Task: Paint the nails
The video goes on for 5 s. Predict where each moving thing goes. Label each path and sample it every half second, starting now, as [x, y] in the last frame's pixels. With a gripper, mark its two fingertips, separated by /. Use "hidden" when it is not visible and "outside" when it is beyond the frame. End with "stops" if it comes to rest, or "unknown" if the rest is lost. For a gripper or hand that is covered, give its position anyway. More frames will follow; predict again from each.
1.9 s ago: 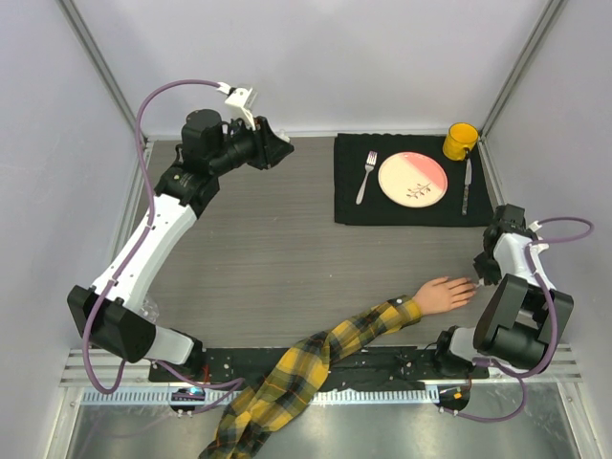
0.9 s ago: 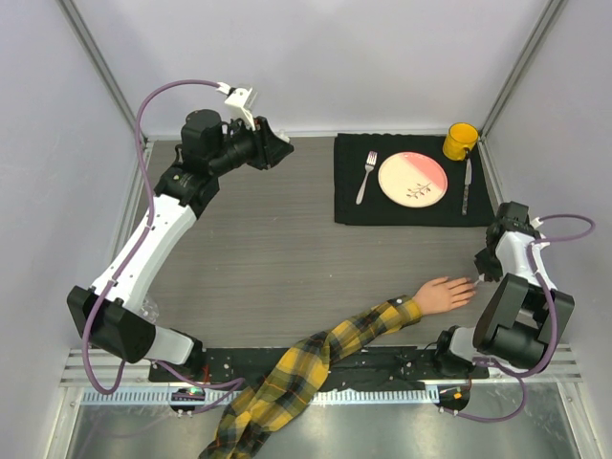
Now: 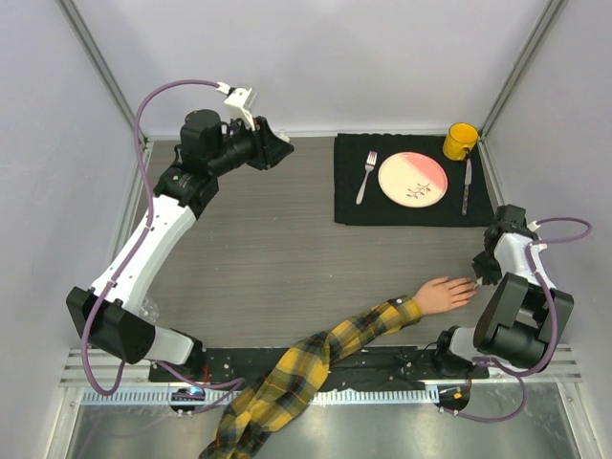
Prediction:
clear nail polish bottle: [283, 140] [282, 140] [281, 140] [283, 163] [278, 205] [273, 226] stops
white nail polish brush cap: [480, 279] [483, 277] [485, 274] [456, 198] [340, 182] [294, 196] [287, 208] stops
robot's left gripper: [285, 143]/[291, 146] [285, 143]/[291, 146] [285, 144]/[291, 146] [286, 163]/[291, 166] [288, 209]/[291, 216] [279, 228]/[282, 236] stops
robot's right gripper: [483, 281]/[486, 284] [485, 277]/[488, 281] [488, 276]/[491, 280] [476, 204]/[479, 207] [324, 166]/[327, 167] [294, 192]/[297, 191] [284, 206]/[286, 204] [286, 202]/[289, 201] [284, 206]/[287, 204] stops

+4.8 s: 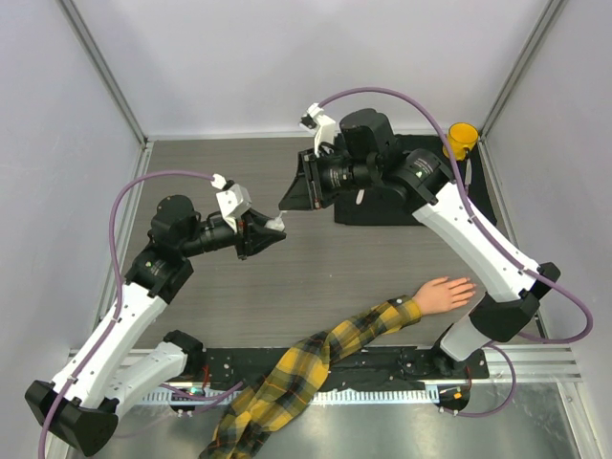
robot's left gripper: [281, 225]/[284, 233] [280, 227]/[284, 234] [281, 227]/[284, 235] [280, 227]/[284, 235] [280, 227]/[284, 235] [280, 225]/[284, 233] [281, 223]/[285, 230] [279, 222]/[283, 228] [283, 238]/[287, 245] [278, 233]/[283, 240] [269, 221]/[275, 227]
robot's right gripper: [282, 206]/[285, 204] [283, 209]/[287, 207] [285, 208]/[288, 206] [286, 206]/[290, 205] [283, 208]/[287, 206] [279, 211]/[282, 209] [275, 216]/[278, 213] [273, 217]/[277, 214] [277, 238]/[281, 235] [271, 234]/[276, 231] [263, 223]/[268, 222]

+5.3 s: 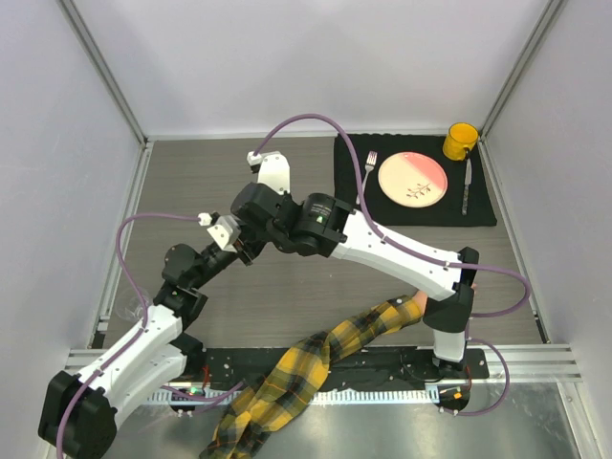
clear nail polish bottle: hidden hidden [266, 242] [263, 255] [262, 264] [261, 265] [261, 265] [261, 265] [244, 235] hidden [245, 240]
white nail polish brush cap: hidden hidden [262, 230] [259, 242] [257, 250] [257, 251] [257, 251] [256, 251] [242, 223] hidden [246, 228]
robot's left gripper: [269, 219]/[275, 226] [268, 219]/[274, 226] [274, 224]/[278, 232] [274, 258]/[274, 266] [275, 265]/[273, 273] [275, 264]/[274, 272] [275, 264]/[274, 272] [274, 264]/[273, 273] [263, 238]/[266, 246] [253, 214]/[259, 220] [251, 232]/[257, 238]
robot's right gripper: [261, 223]/[269, 222] [259, 230]/[281, 224] [301, 272]/[323, 250] [281, 256]/[281, 236] [268, 256]/[262, 238] [260, 253]/[256, 242] [257, 258]/[252, 247] [252, 257]/[251, 256] [238, 236]/[239, 232] [243, 210]/[248, 209] [229, 236]/[257, 221]

